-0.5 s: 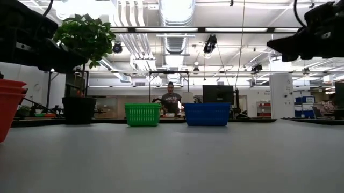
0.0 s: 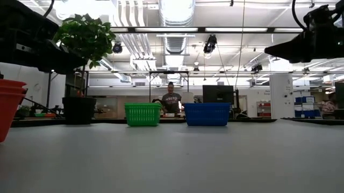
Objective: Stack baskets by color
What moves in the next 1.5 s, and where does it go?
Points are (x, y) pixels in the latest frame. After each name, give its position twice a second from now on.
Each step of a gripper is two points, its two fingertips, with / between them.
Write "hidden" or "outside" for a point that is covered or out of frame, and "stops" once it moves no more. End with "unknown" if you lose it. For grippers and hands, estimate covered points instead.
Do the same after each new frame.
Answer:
robot's right gripper: (266, 70)/(266, 71) (274, 66)/(273, 66) (273, 70)/(272, 69) (273, 69)/(272, 69)

